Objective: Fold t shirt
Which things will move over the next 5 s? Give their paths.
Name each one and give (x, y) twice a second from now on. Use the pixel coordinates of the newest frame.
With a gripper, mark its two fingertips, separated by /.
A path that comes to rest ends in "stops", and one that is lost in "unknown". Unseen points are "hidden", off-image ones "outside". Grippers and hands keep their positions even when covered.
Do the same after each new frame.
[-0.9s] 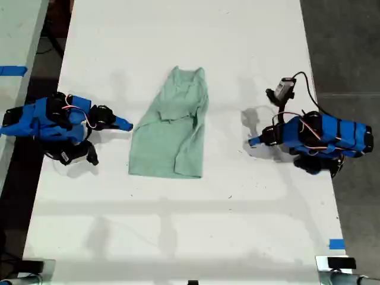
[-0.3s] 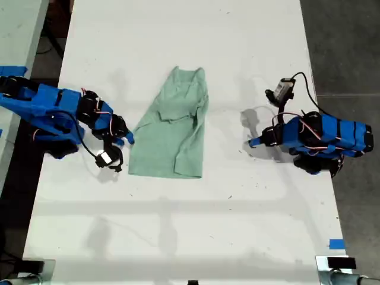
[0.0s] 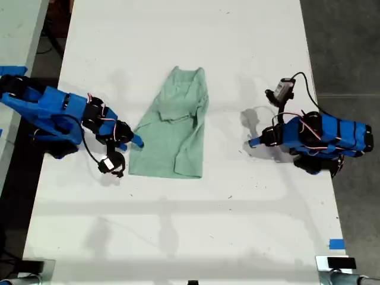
green t-shirt: (173, 130) (172, 130) (172, 129) (177, 125) stops
robot's left gripper: (135, 149)/(144, 147) (143, 151)/(144, 151) (142, 142)/(142, 141) (177, 137)/(177, 137) (184, 138)/(196, 139) (147, 120)/(148, 120) (133, 124)/(133, 124) (132, 115)/(132, 115) (132, 120)/(132, 120) (132, 111)/(132, 111) (132, 112)/(132, 112)

